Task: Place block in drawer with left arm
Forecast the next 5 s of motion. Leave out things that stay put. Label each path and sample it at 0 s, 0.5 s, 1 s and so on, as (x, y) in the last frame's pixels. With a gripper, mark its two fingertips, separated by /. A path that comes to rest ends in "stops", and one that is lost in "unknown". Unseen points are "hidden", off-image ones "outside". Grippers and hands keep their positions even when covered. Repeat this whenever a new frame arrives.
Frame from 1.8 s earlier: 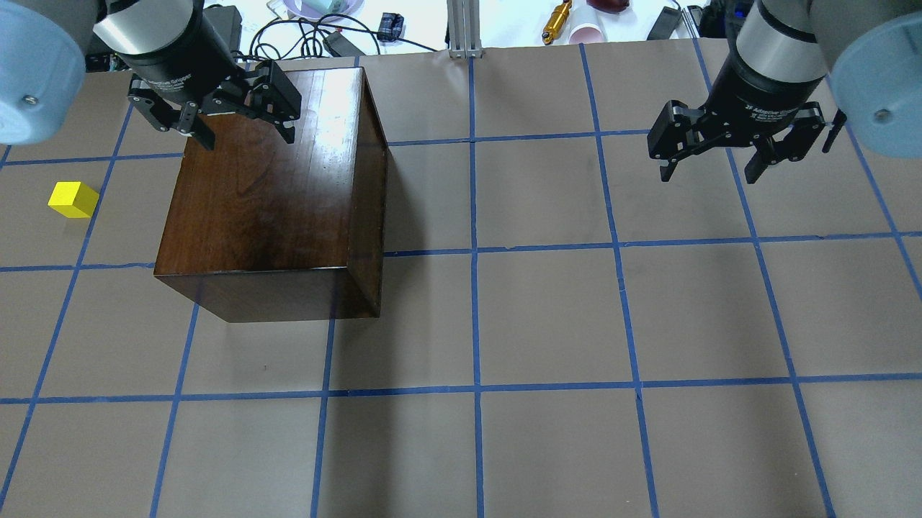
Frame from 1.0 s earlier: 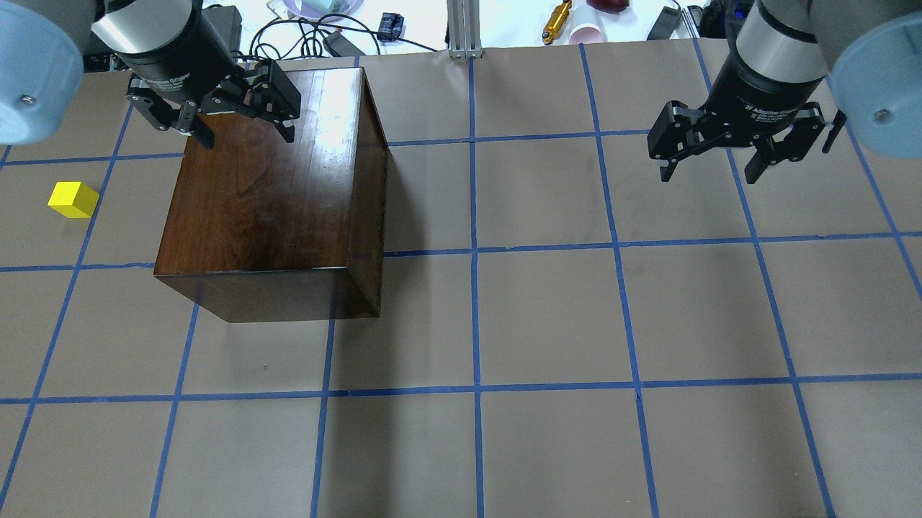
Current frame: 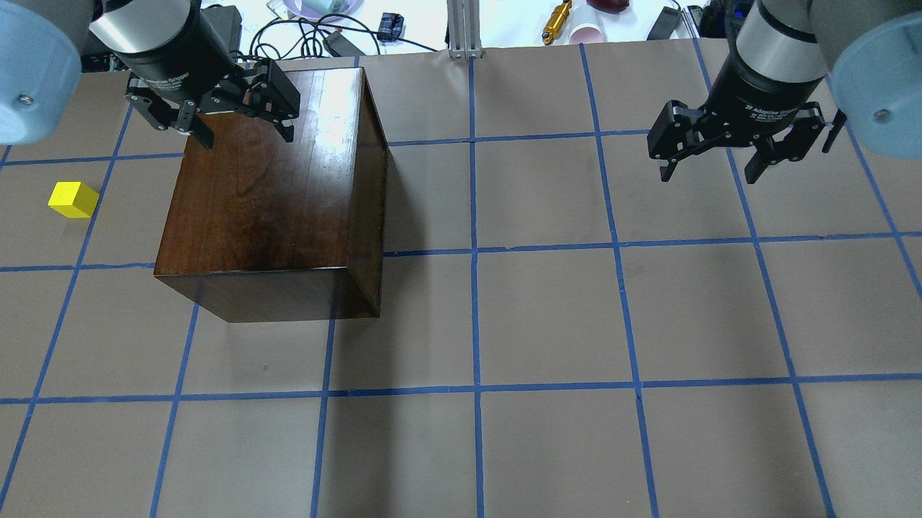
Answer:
robot's left gripper: (215, 143)/(289, 136) (215, 143)/(289, 137) (213, 142)/(288, 136) (200, 140)/(274, 132) (173, 132)/(244, 117) (125, 130)/(189, 109) (81, 130)/(141, 114) (64, 133)/(117, 125) (77, 153)/(125, 145) (109, 170)/(151, 160) (139, 184)/(176, 171)

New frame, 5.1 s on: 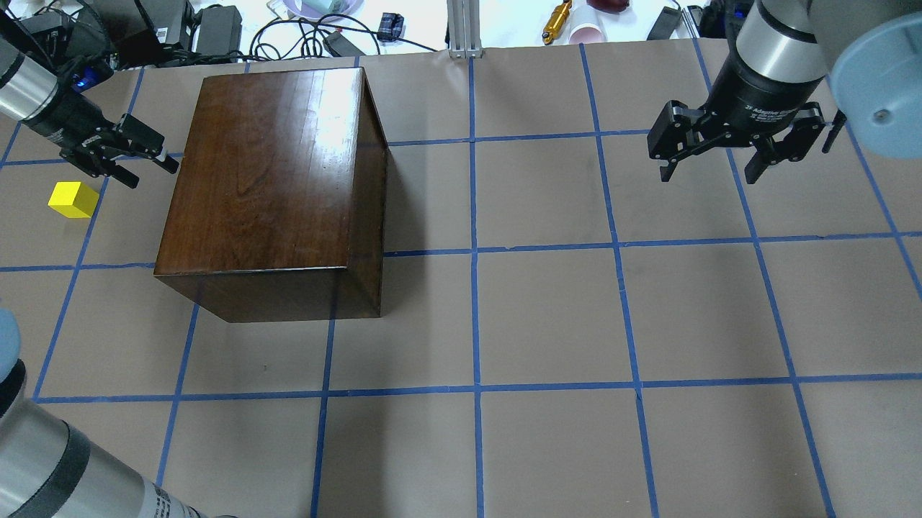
wooden drawer: hidden hidden hidden (217, 193) (208, 193) (193, 194) (179, 195) (168, 196) (157, 197) stops
robot's left gripper: (142, 186)/(179, 172) (155, 196)/(190, 181) (161, 202)/(195, 188) (164, 201)/(193, 190) (149, 196)/(179, 187) (134, 199)/(164, 189) (109, 206)/(142, 197) (85, 212)/(120, 204) (73, 214)/(110, 208) (68, 215)/(105, 210) (60, 217)/(97, 211)

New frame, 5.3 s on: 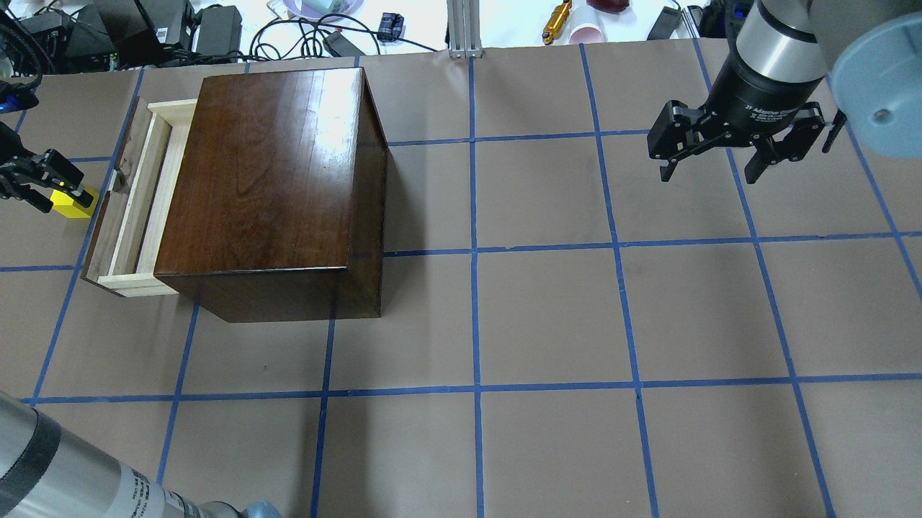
yellow block: (73, 199) (73, 199) (73, 199) (73, 199) (73, 199) (73, 199) (73, 199) (73, 199) (73, 198) (60, 193) (39, 187)
robot's left gripper: (52, 209)/(89, 204) (39, 190)/(77, 187) (35, 184)/(73, 184) (38, 184)/(75, 186) (43, 192)/(80, 195) (51, 197)/(86, 199) (56, 200)/(89, 202) (59, 202)/(91, 204) (64, 204)/(88, 205) (54, 198)/(78, 200) (27, 190)/(53, 191)

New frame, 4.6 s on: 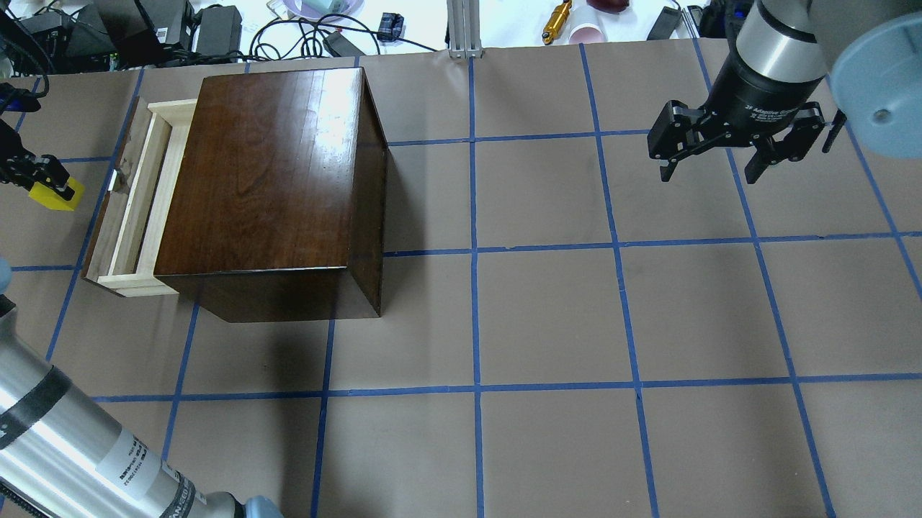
yellow block: (56, 191) (32, 185) (22, 184) (32, 178) (72, 171) (106, 170) (134, 175) (147, 182) (152, 187) (156, 190) (158, 191)
robot's left gripper: (46, 195)/(71, 197) (20, 189)/(47, 190) (5, 189)/(33, 189) (16, 182)/(48, 182) (57, 171)/(90, 170) (96, 173)/(130, 171) (123, 182)/(155, 178) (135, 190)/(167, 185) (142, 194)/(173, 190) (146, 196)/(178, 191) (129, 185)/(182, 177)

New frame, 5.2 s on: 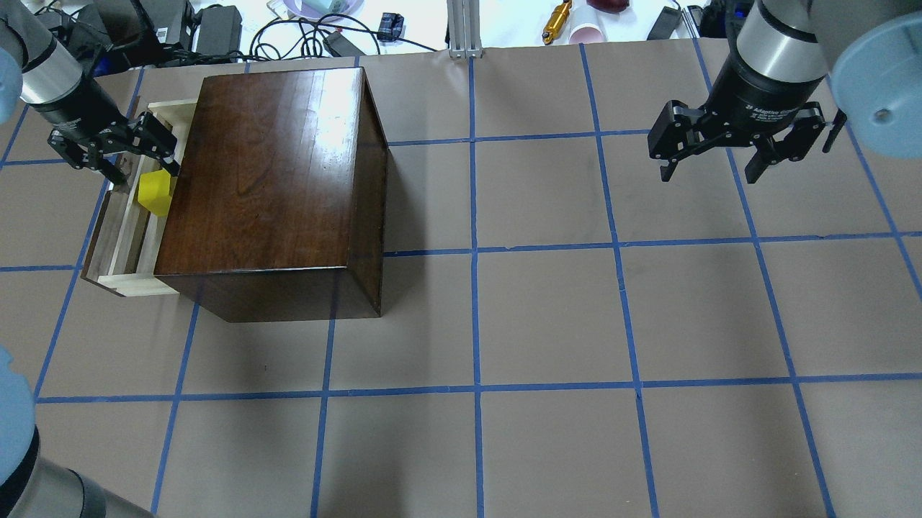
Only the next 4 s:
robot's left gripper: (124, 182)/(177, 174) (108, 173)/(165, 165) (84, 163)/(148, 156) (102, 156)/(173, 145) (175, 157)/(248, 148) (208, 156)/(280, 153) stops

